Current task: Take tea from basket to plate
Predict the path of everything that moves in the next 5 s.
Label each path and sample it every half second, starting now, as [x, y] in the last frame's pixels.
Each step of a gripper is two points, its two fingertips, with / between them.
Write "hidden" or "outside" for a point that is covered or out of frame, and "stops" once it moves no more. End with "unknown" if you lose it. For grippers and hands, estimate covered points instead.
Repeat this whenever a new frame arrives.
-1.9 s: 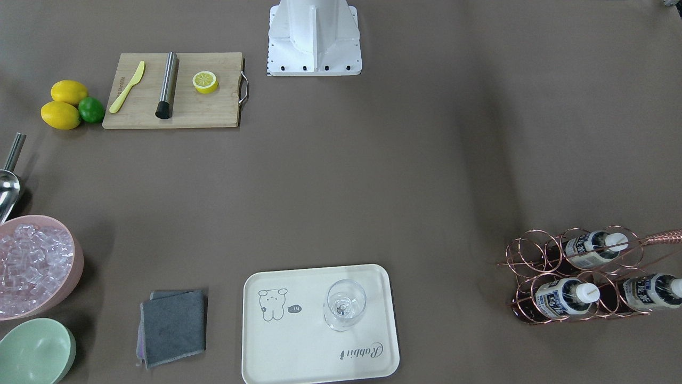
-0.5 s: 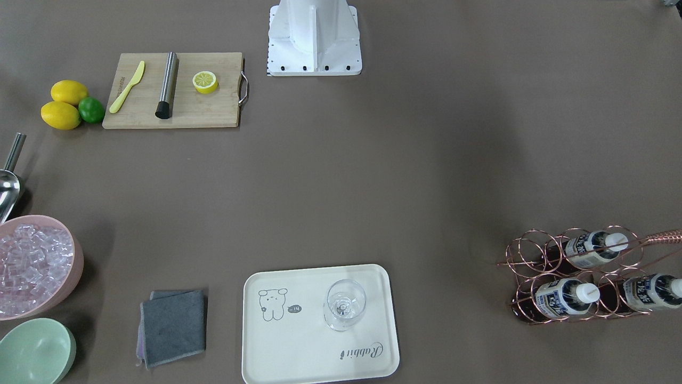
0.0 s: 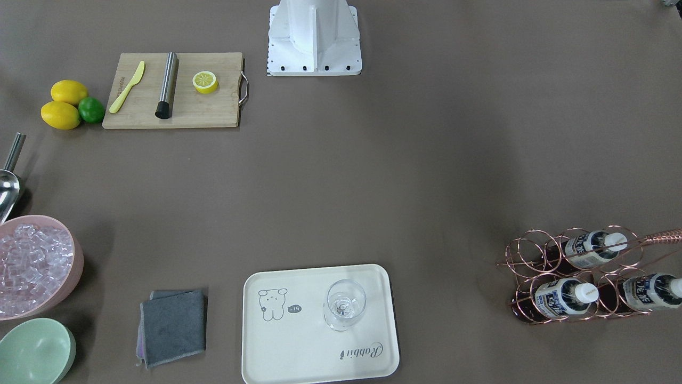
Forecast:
copper wire basket: [589, 274] [589, 274] [589, 274] [589, 274] [588, 273] [588, 266] [589, 235] [569, 200] [541, 172] [491, 164] [441, 157]
tea bottle with white cap: [555, 300] [555, 300] [555, 300] [555, 299] [555, 298] [557, 293] [561, 269] [538, 231] [508, 200] [458, 188] [407, 176]
tea bottle with white cap: [585, 251] [585, 251] [585, 251] [585, 250] [584, 250] [586, 244] [590, 216] [572, 176] [545, 146] [495, 139] [445, 133]
tea bottle with white cap: [643, 292] [643, 292] [643, 292] [643, 292] [643, 291] [643, 284] [645, 251] [630, 215] [604, 186] [549, 179] [494, 173]
robot's left gripper: outside outside outside outside/[673, 188] [681, 247]/[651, 197] [670, 234]/[660, 216] outside outside/[673, 142] [634, 120]/[624, 108] [554, 107]/[547, 95] [488, 99]/[484, 88]

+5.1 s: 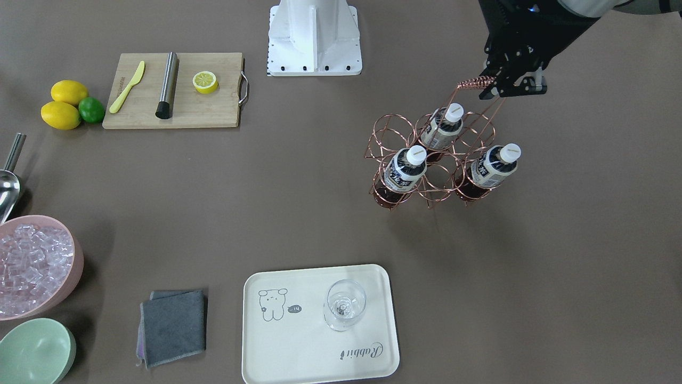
copper wire basket: [435, 156] [404, 135] [386, 131] [372, 135] [359, 139] stops
tea bottle with white cap: [401, 175] [369, 157] [350, 152] [338, 155] [326, 158] [323, 159] [323, 159] [323, 159] [323, 159] [314, 151] [294, 135]
tea bottle with white cap: [438, 132] [408, 115] [388, 111] [375, 114] [362, 117] stops
tea bottle with white cap: [487, 172] [453, 154] [433, 149] [420, 149] [406, 149] stops
robot's left gripper: [480, 99]/[476, 87] [434, 89]/[431, 77] [397, 81]/[394, 69] [377, 90]/[374, 79] [369, 96]/[367, 84] stops
robot's right gripper: outside outside outside outside [49, 128]/[11, 128] [169, 124]/[130, 116] [282, 126]/[241, 110] [340, 152]/[299, 135] [348, 142]/[312, 129] [327, 141]/[312, 135] [294, 111]/[278, 105]

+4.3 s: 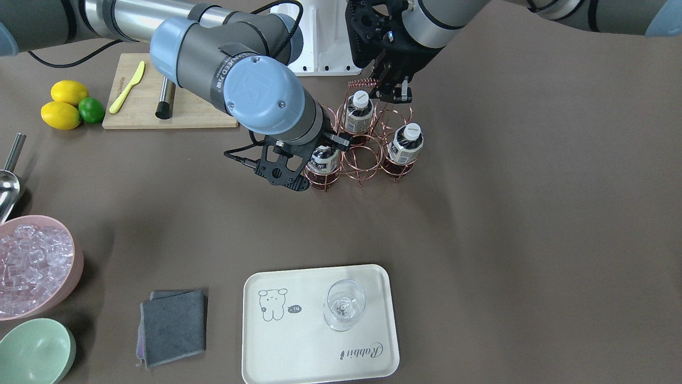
copper wire basket: [356, 140] [356, 140] [356, 140] [376, 137] [400, 134] [435, 135] [513, 147] [582, 168] [631, 204] [628, 226] [623, 239]
tea bottle with white cap: [323, 159] [303, 143] [284, 127] [281, 183] [280, 251] [280, 305] [286, 303] [290, 301] stops
tea bottle with white cap: [358, 117] [358, 117] [358, 117] [380, 115] [404, 112] [440, 112] [522, 121] [593, 139] [641, 174] [643, 199] [640, 215]
tea bottle with white cap: [403, 149] [403, 149] [403, 149] [427, 148] [454, 147] [493, 147] [577, 153] [644, 172] [678, 217] [676, 248] [669, 267]
robot's left gripper: [369, 100]/[367, 89] [369, 100]/[367, 89] [369, 100]/[367, 89] [377, 101]/[375, 90] [424, 82]/[419, 70] [503, 85]/[497, 73] [627, 80]/[618, 69] outside outside outside outside
robot's right gripper: [337, 141]/[317, 134] [310, 132]/[294, 126] [281, 83]/[265, 76] [278, 135]/[260, 127] [278, 233]/[259, 227] [276, 275]/[257, 273] [279, 279]/[260, 281] [282, 271]/[262, 275] [283, 265]/[263, 271] [291, 258]/[253, 270] [295, 244]/[240, 262]

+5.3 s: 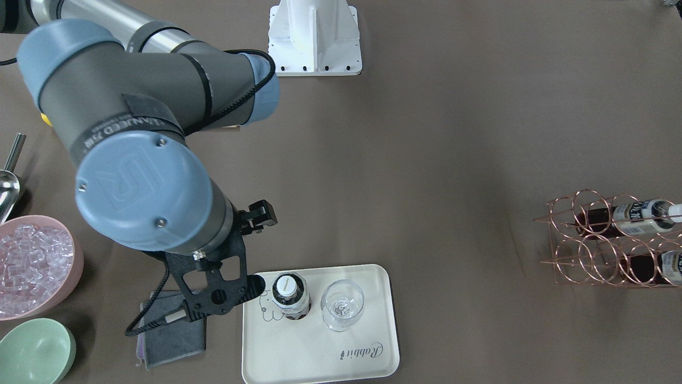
copper wire basket: [616, 239] [626, 280] [625, 288] [622, 294] [620, 300] [620, 299] [609, 302] stops
tea bottle with white cap: [632, 219] [635, 257] [633, 261] [632, 263] [630, 266] [629, 266] [618, 269] stops
tea bottle with white cap: [661, 269] [666, 309] [664, 314] [663, 316] [661, 319] stops
robot's right gripper: [258, 228]/[202, 248] [172, 204]/[116, 224] [42, 160]/outside outside outside outside outside outside stops

